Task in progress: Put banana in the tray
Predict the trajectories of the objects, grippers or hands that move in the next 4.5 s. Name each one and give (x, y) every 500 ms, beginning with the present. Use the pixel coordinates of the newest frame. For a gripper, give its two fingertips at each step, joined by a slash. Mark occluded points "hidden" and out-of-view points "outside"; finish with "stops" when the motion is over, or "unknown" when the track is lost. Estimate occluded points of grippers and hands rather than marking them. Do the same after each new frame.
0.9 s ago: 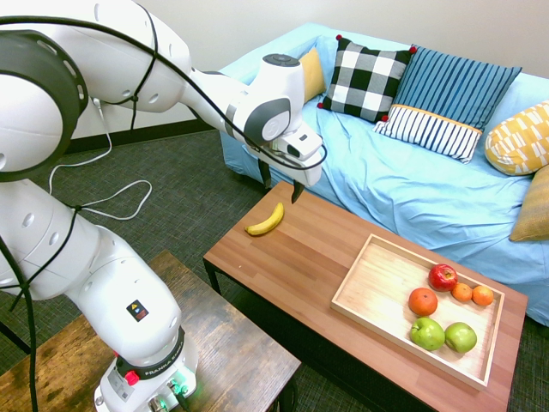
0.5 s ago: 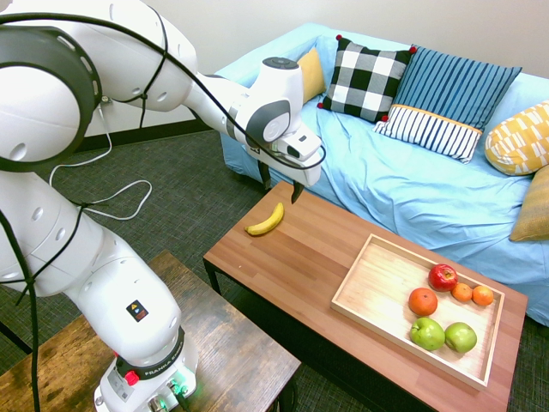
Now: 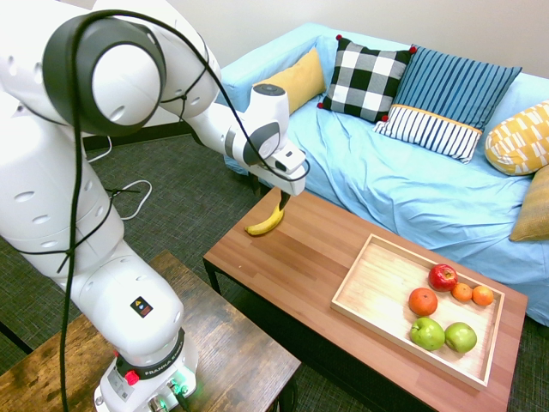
yellow banana: (267, 222) (267, 222) (267, 222) (267, 222) (270, 220) (283, 211) (323, 220) (368, 251) (379, 282) (379, 294)
gripper: (279, 210)/(258, 197) (273, 222)/(254, 210) (279, 230)/(263, 219) (280, 231)/(265, 220) (277, 229)/(269, 223) (285, 218)/(280, 215) (346, 219)/(341, 215) (389, 263)/(384, 258) (393, 290)/(388, 285) (391, 302)/(386, 296)

